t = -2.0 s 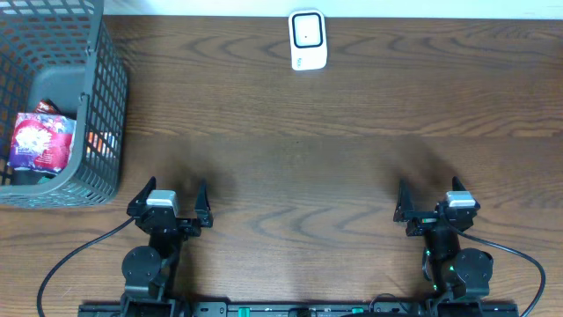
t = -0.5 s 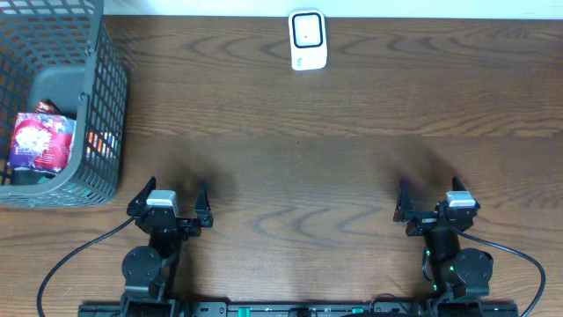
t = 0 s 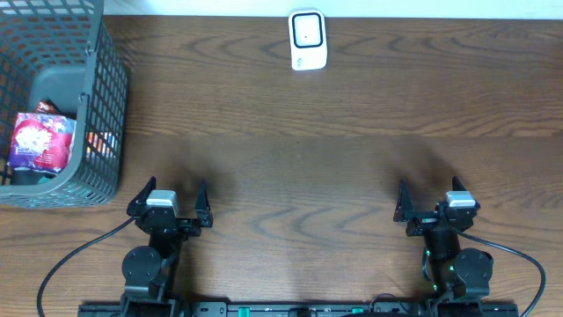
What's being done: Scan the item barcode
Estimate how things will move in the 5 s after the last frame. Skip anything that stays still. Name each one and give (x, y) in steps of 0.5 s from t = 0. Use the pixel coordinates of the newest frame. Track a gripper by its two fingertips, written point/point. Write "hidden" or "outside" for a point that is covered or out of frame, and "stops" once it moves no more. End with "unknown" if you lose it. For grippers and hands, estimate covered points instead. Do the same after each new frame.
robot's left gripper: (157, 178)/(203, 181) (157, 178)/(203, 181) (167, 177)/(210, 181) (161, 163)/(207, 181) (82, 100)/(143, 86) outside/(13, 34) outside/(39, 53) outside/(20, 84) (10, 127)/(46, 95) (27, 136)/(60, 107) (37, 144)/(69, 117)

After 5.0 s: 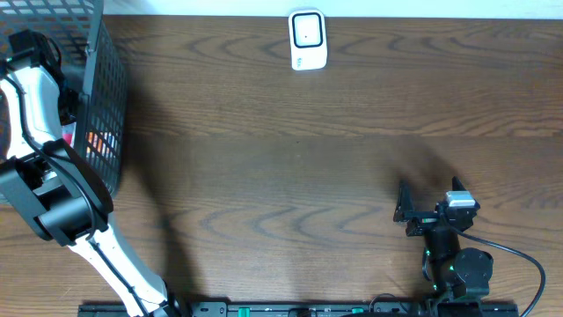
pink and purple packet: (41, 143) (41, 143) (41, 143) hidden (53, 41) (185, 42) (229, 78) (273, 113) (308, 142) stops
robot's left gripper: (37, 144)/(69, 117) (44, 148)/(72, 124) (57, 139)/(59, 138) outside (64, 18)/(66, 16) (209, 41)/(212, 40) (288, 95)/(290, 95) (293, 121)/(325, 127) (264, 79)/(300, 81) (150, 28)/(192, 17) outside/(20, 24)

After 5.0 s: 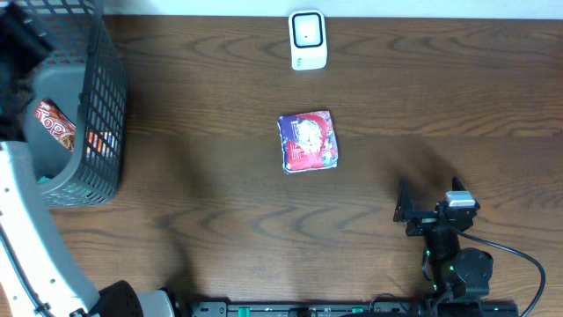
red-brown candy bar: (58, 128) (58, 128) (58, 128) (58, 128) (58, 128) (58, 128) (58, 128) (31, 103) (81, 39) (239, 40) (309, 82)
robot's left gripper: outside/(20, 24) outside outside (12, 125)/(39, 99) (31, 137)/(58, 116) (50, 146)/(75, 127) (68, 144)/(69, 143) (34, 113)/(35, 112) (57, 24)/(58, 22) (255, 40)/(257, 40) (321, 98)/(323, 98)

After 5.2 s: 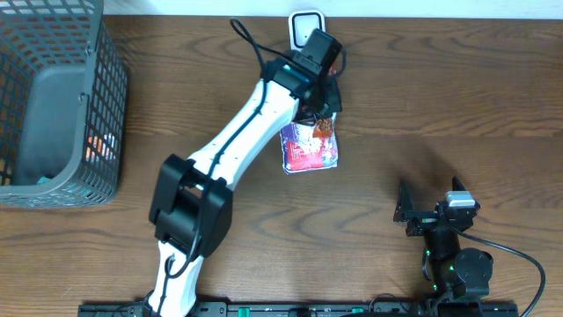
red-brown candy bar: (326, 101) (333, 114) (340, 127) (347, 139) stops
robot's left gripper: (326, 109)/(328, 109) (343, 118)/(345, 118) (349, 126)/(351, 125) (341, 131)/(353, 129) (301, 117)/(318, 115) (282, 161)/(283, 161) (298, 175)/(300, 175) (298, 177)/(300, 177) (293, 167)/(295, 167) (297, 165)/(298, 165) (282, 154)/(305, 154)

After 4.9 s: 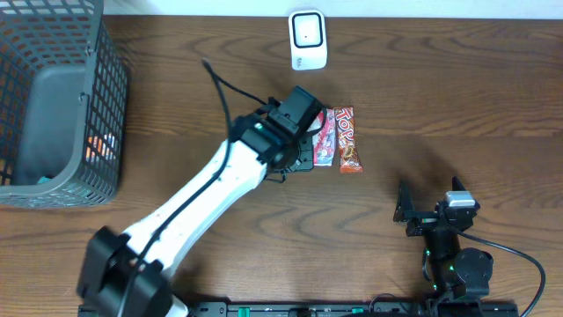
robot's left gripper: (284, 156)/(304, 156) (238, 118)/(275, 113) (107, 66)/(145, 38) (12, 60)/(64, 24) outside outside/(16, 116) (4, 157)/(38, 119) (23, 185)/(52, 149) (54, 196)/(77, 161) (67, 195)/(81, 173) (63, 176)/(65, 173)

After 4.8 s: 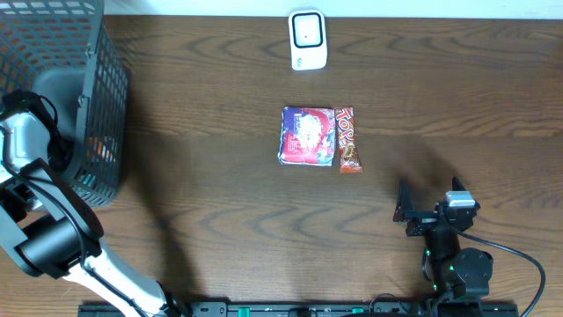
small teal packet: hidden (30, 139) (63, 42) (192, 72) (258, 110) (257, 125) (256, 135) stops
robot's left gripper: (72, 183)/(73, 180) (11, 137)/(12, 132) (72, 38)/(75, 35) (222, 59)/(226, 58) (265, 115)/(269, 116) (257, 130)/(260, 131) (251, 129)/(267, 132) (227, 86)/(259, 89) (96, 17)/(144, 6) outside/(29, 19) outside

